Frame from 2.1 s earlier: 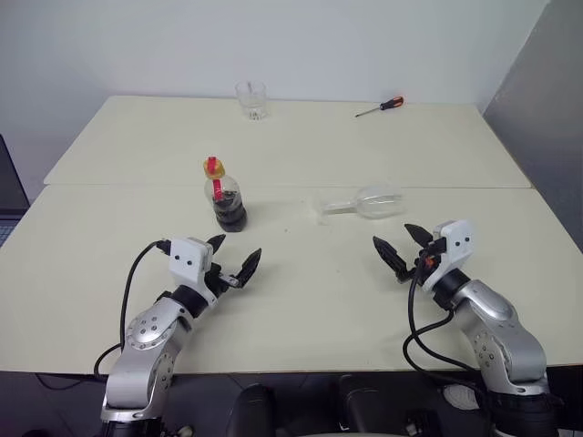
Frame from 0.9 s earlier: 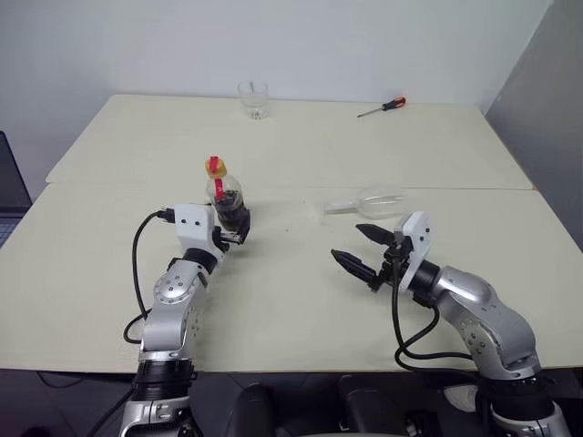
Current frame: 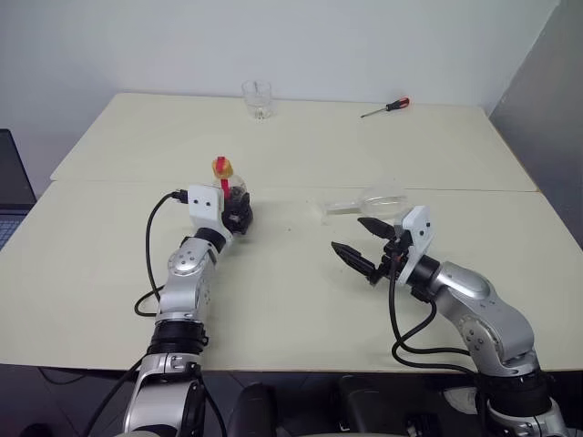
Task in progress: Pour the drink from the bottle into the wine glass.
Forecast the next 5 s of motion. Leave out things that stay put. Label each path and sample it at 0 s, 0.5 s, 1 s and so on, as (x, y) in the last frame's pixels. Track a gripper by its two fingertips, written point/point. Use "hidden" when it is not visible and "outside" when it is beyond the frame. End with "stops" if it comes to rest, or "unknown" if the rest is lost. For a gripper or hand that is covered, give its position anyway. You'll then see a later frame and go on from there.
plastic bottle of dark drink: (232, 197) (236, 197) (239, 197) (243, 197) (248, 195) (263, 200) (306, 217) (314, 220) stops
yellow bottle cap: (221, 166) (226, 166) (229, 167) (234, 167) (240, 163) (256, 168) (305, 185) (317, 190) stops
left gripper: (217, 192)/(248, 193) (221, 192)/(254, 195) (224, 191)/(260, 197) (228, 189)/(267, 197) (235, 183)/(272, 190) (252, 188)/(282, 195) (294, 203)/(327, 215) (302, 208)/(332, 223) stops
right gripper: (331, 242)/(357, 218) (332, 235)/(359, 212) (333, 227)/(361, 205) (333, 221)/(363, 199) (333, 220)/(362, 198) (326, 210)/(356, 188) (303, 185)/(337, 164) (301, 192)/(332, 177) (306, 189)/(324, 180) (304, 189)/(320, 178) (307, 194)/(315, 180)

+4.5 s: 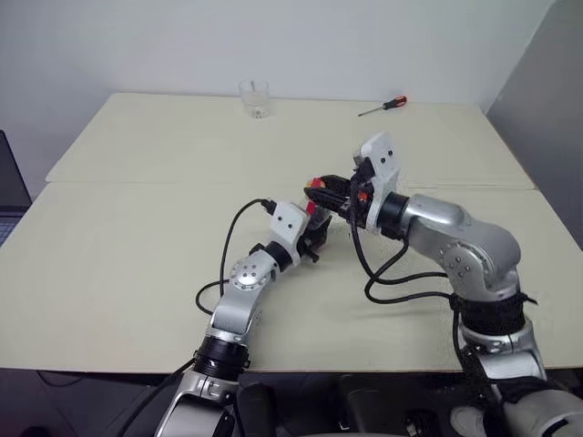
right gripper: (304, 189)/(320, 178) (307, 194)/(315, 180) (309, 198)/(311, 182) (311, 186)/(327, 160) (307, 163)/(342, 136) (309, 171)/(353, 152) (299, 184)/(343, 167) (297, 188)/(339, 169) (305, 185)/(330, 175) (309, 184)/(326, 174) (312, 186)/(319, 170)

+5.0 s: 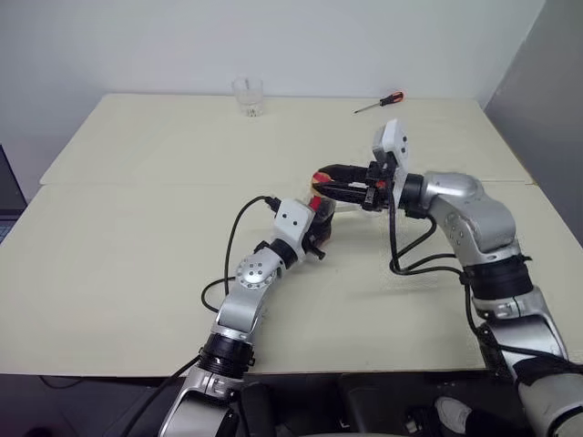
plastic bottle of dark drink: (320, 212) (320, 213) (322, 213) (330, 208) (333, 208) (334, 208) (337, 209) (341, 210) (338, 208) stops
yellow bottle cap: (322, 182) (322, 184) (324, 184) (333, 179) (335, 179) (339, 179) (345, 181) (352, 182) (344, 178) (339, 175) (339, 175)
left gripper: (309, 204)/(334, 214) (309, 204)/(334, 214) (311, 203)/(336, 214) (321, 198)/(346, 209) (324, 198)/(348, 209) (325, 198)/(350, 209) (329, 199)/(353, 211) (332, 200)/(356, 213) (329, 199)/(353, 211) (324, 198)/(349, 210) (324, 198)/(349, 210)
right gripper: (312, 186)/(319, 170) (317, 196)/(323, 172) (322, 198)/(329, 166) (318, 169)/(341, 134) (299, 158)/(340, 138) (306, 157)/(348, 145) (315, 162)/(358, 150) (324, 166)/(368, 155) (343, 185)/(381, 172) (332, 181)/(367, 163) (309, 168)/(347, 153)

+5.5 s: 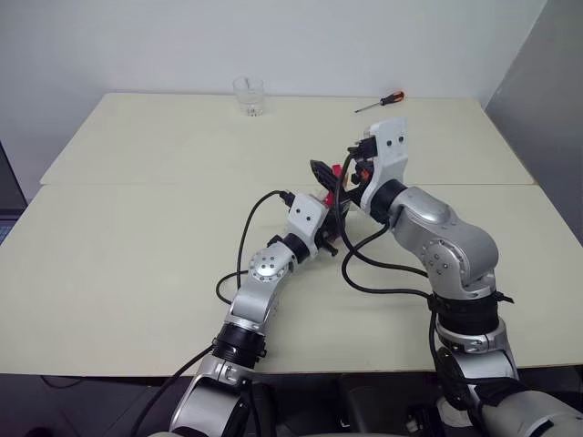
plastic bottle of dark drink: (334, 207) (334, 207) (327, 204) (270, 184) (248, 188) (226, 193) (224, 192) (226, 192) (219, 193) stops
yellow bottle cap: (339, 175) (345, 188) (359, 239) (343, 233) stops
left gripper: (324, 198)/(349, 210) (324, 198)/(349, 210) (317, 195)/(342, 206) (256, 178)/(284, 181) (234, 184)/(264, 185) (213, 190)/(244, 189) (208, 214)/(248, 216) (219, 257)/(257, 263) (260, 206)/(291, 229) (271, 218)/(300, 244) (271, 218)/(300, 244)
right gripper: (311, 161)/(352, 150) (315, 160)/(355, 150) (333, 160)/(371, 147) (365, 154)/(405, 143) (362, 164)/(402, 152) (359, 174)/(398, 161) (349, 186)/(386, 176) (337, 208)/(371, 203) (333, 211)/(366, 214) (355, 189)/(382, 200) (332, 179)/(361, 194)

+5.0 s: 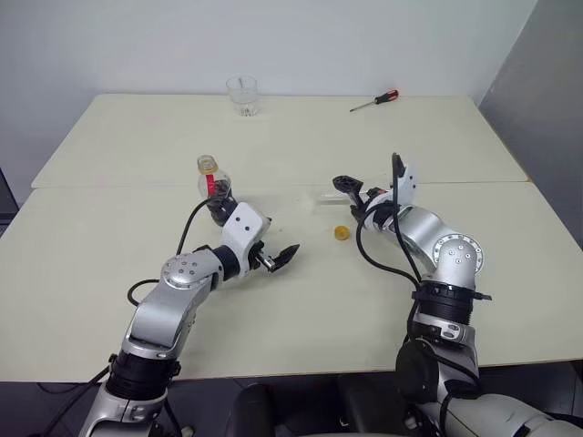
plastic bottle of dark drink: (217, 192) (217, 192) (217, 192) (217, 192) (218, 192) (219, 192) (219, 192) (220, 192) (220, 193) (221, 194) (228, 193)
clear wine glass: (358, 198) (358, 198) (358, 197) (355, 185) (352, 170) (348, 155) (326, 166) (310, 186) (310, 199) (309, 203) (318, 201)
left gripper: (271, 218)/(300, 244) (267, 230)/(296, 255) (266, 235)/(295, 259) (266, 236)/(296, 259) (267, 235)/(296, 259) (267, 235)/(297, 259) (259, 236)/(289, 257) (247, 234)/(278, 252) (232, 220)/(263, 239) (237, 219)/(268, 239) (240, 214)/(271, 236)
right gripper: (332, 179)/(361, 194) (322, 188)/(347, 200) (329, 184)/(342, 198) (328, 180)/(339, 190) (326, 175)/(337, 180) (323, 170)/(334, 170) (308, 183)/(319, 181) (297, 206)/(308, 201) (299, 218)/(309, 214) (298, 220)/(309, 216) (306, 219)/(318, 216)

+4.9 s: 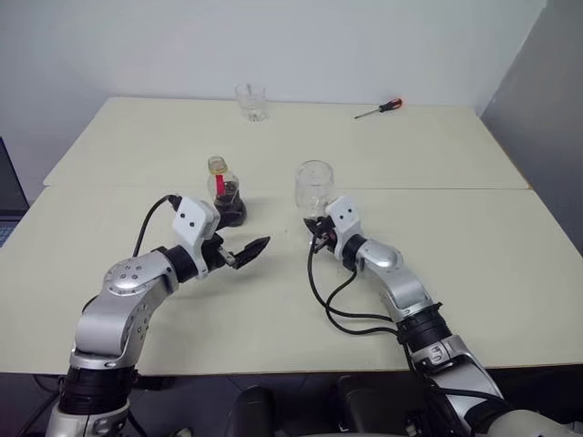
plastic bottle of dark drink: (226, 193) (239, 191) (236, 191) (233, 191) (231, 191) (230, 191) (234, 190) (234, 190) (240, 174) (250, 147) (272, 115)
clear wine glass: (314, 201) (332, 202) (336, 201) (336, 201) (335, 201) (335, 201) (338, 201) stops
left gripper: (240, 215)/(271, 237) (243, 210)/(273, 233) (243, 209)/(273, 232) (242, 208)/(272, 232) (204, 213)/(239, 234) (188, 201)/(227, 217) (207, 193)/(242, 208) (220, 185)/(256, 197) (231, 166)/(264, 177) (237, 140)/(266, 149) (257, 107)/(282, 127)
right gripper: (303, 219)/(314, 216) (319, 219)/(331, 217) (323, 233)/(341, 222) (326, 239)/(351, 222) (343, 254)/(367, 229) (379, 220)/(397, 180) (360, 232)/(373, 185) (358, 233)/(371, 185) (370, 222)/(387, 176) (389, 204)/(414, 164) (409, 208)/(444, 178)

